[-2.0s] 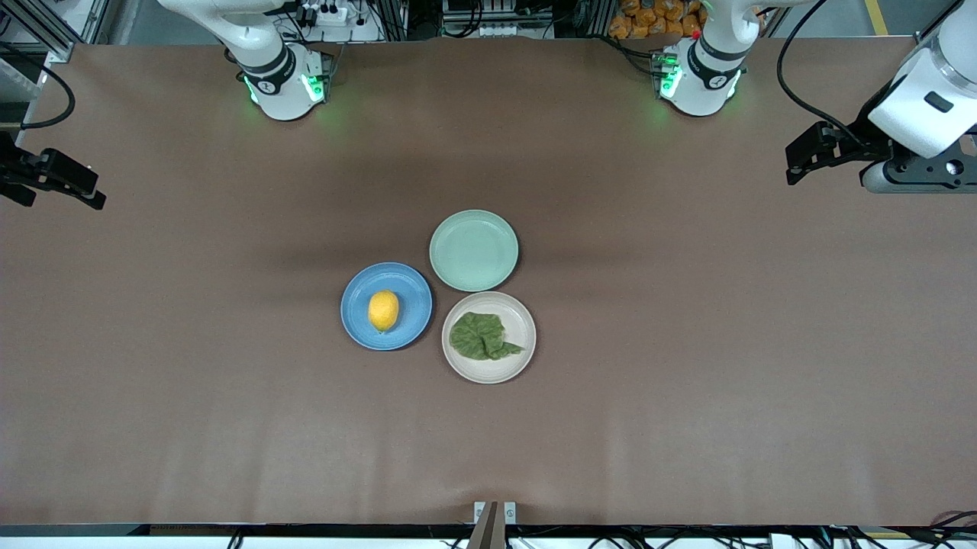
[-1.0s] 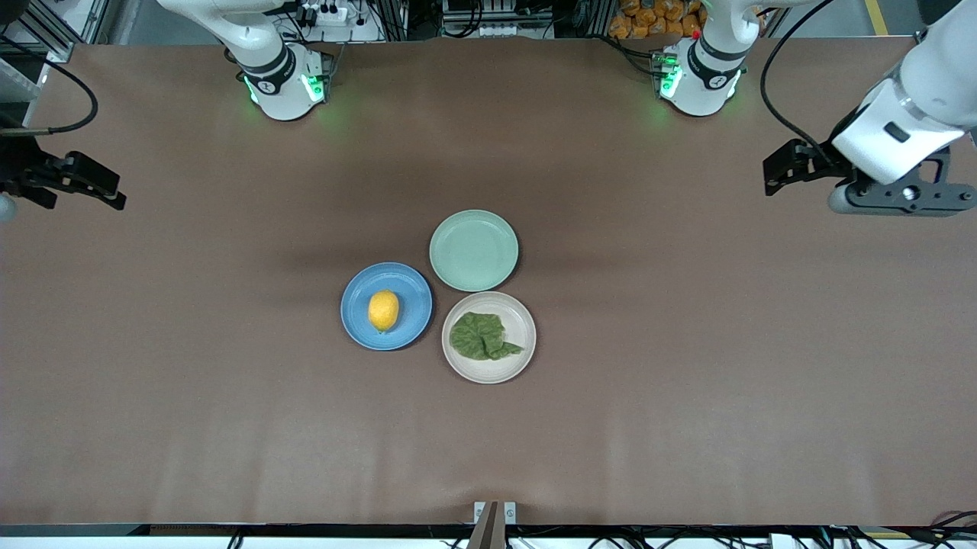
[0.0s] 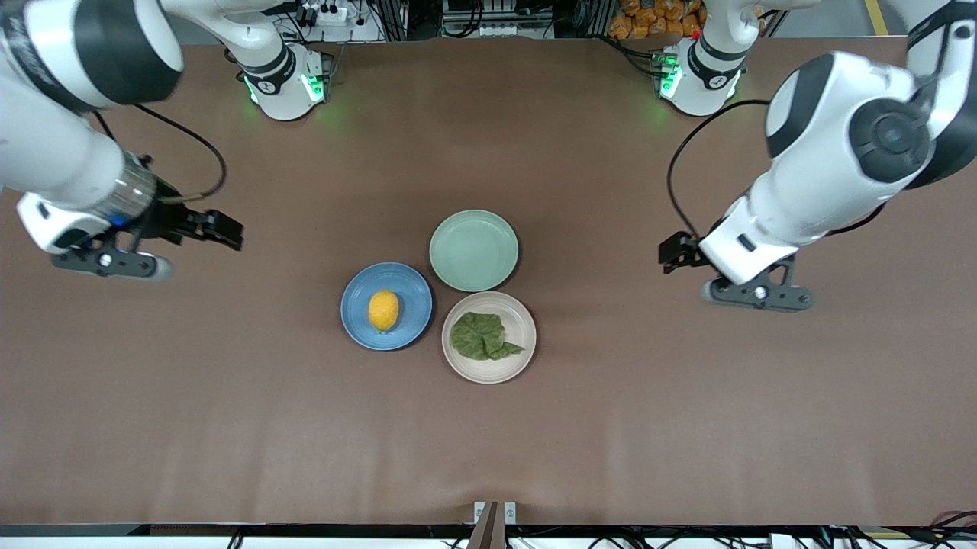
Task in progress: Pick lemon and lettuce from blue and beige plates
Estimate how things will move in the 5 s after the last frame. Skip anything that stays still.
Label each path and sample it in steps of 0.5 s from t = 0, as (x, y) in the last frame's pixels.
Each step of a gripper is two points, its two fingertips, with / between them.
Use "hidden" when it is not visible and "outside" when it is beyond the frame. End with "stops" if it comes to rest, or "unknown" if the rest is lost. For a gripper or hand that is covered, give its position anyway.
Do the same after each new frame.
yellow lemon: (383, 311) (383, 311) (383, 311) (383, 311) (383, 311) (383, 311) (383, 311) (383, 311) (383, 311) (365, 316) (307, 308)
robot's left gripper: (665, 270)/(720, 277) (614, 298)/(666, 304) (570, 315)/(619, 317) (527, 326)/(573, 324) (498, 331)/(541, 323) (477, 337)/(518, 330) (479, 346)/(518, 336) (481, 343)/(520, 335) (477, 337)/(516, 331) (479, 338)/(519, 334) (484, 345)/(525, 342)
robot's right gripper: (185, 240)/(240, 245) (265, 255)/(314, 264) (314, 278)/(359, 286) (341, 289)/(383, 295) (359, 301)/(400, 306) (358, 307)/(399, 312) (361, 311)/(400, 316) (367, 312)/(399, 315) (371, 313)/(396, 318) (354, 313)/(381, 320) (296, 308)/(326, 312)

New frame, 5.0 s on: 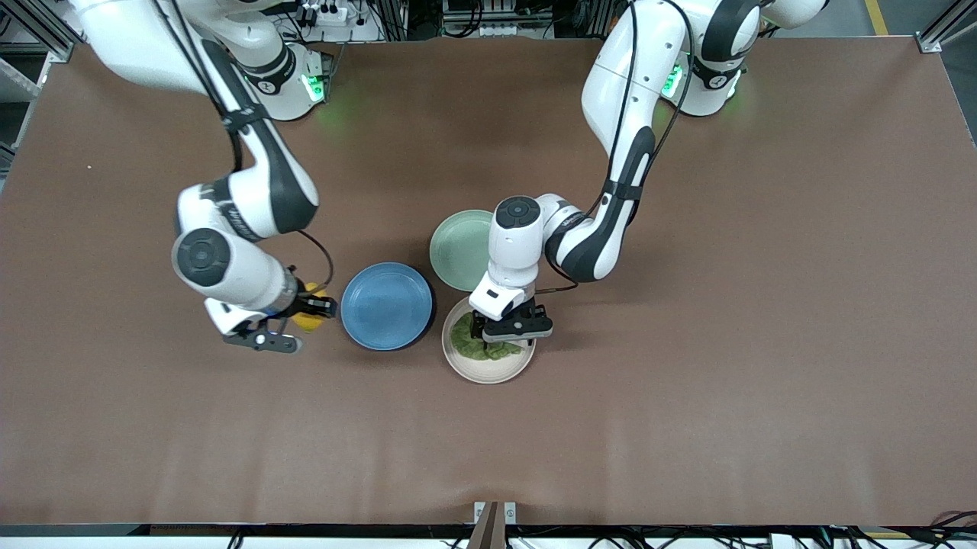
yellow lemon: (310, 308) (238, 299) (210, 295) (222, 294) (233, 298) (240, 303) stops
green lettuce leaf: (484, 337) (484, 337) (485, 337) (487, 339) (487, 341) (495, 347) (516, 349) (571, 352) (637, 352) (661, 347) (684, 343)
robot's left gripper: (484, 346)/(525, 342) (477, 343)/(517, 340) (479, 346)/(508, 343) (493, 346)/(494, 346) (488, 348)/(489, 348) (486, 351)/(487, 351) (514, 351)/(514, 351) (581, 360)/(582, 360) (653, 367)/(654, 367) (700, 349)/(701, 349) (700, 349)/(717, 346)
robot's right gripper: (299, 308)/(328, 313) (223, 302)/(254, 301) (195, 297)/(226, 294) (211, 296)/(240, 293) (222, 303)/(249, 300) (230, 308)/(257, 305) (235, 310)/(261, 308) (230, 311)/(265, 310) (213, 307)/(252, 309) (190, 290)/(232, 293) (153, 273)/(199, 275)

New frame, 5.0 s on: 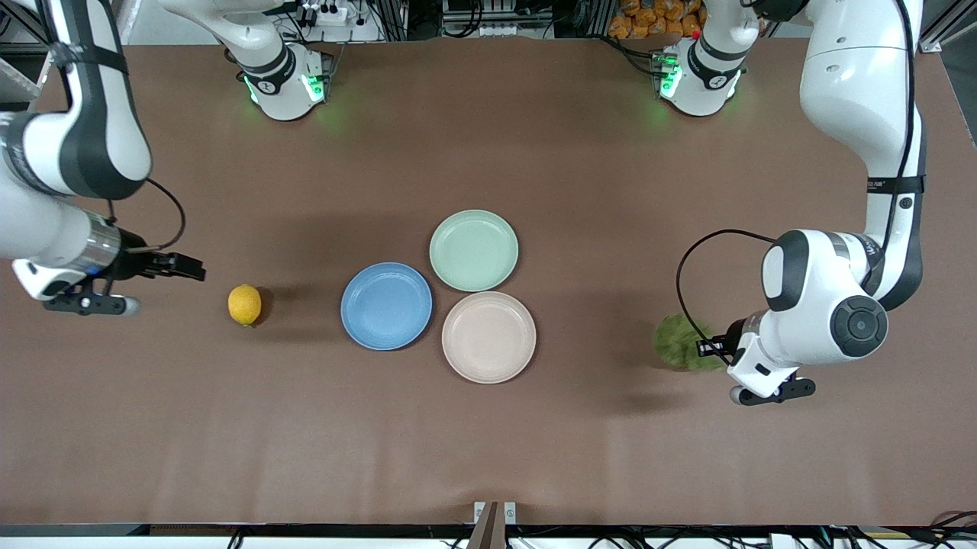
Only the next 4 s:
robot's left gripper: (700, 349)/(717, 346) (693, 352)/(737, 344) (711, 316)/(756, 309) (720, 284)/(767, 276) (736, 272)/(784, 263) (748, 259)/(799, 250) (775, 243)/(831, 234) (797, 214)/(862, 214) (805, 198)/(873, 200)
robot's right gripper: (155, 273)/(201, 275) (105, 252)/(157, 254) (71, 224)/(127, 226) (46, 193)/(105, 196) (37, 190)/(99, 193) (36, 180)/(100, 183) (23, 172)/(88, 176) stops

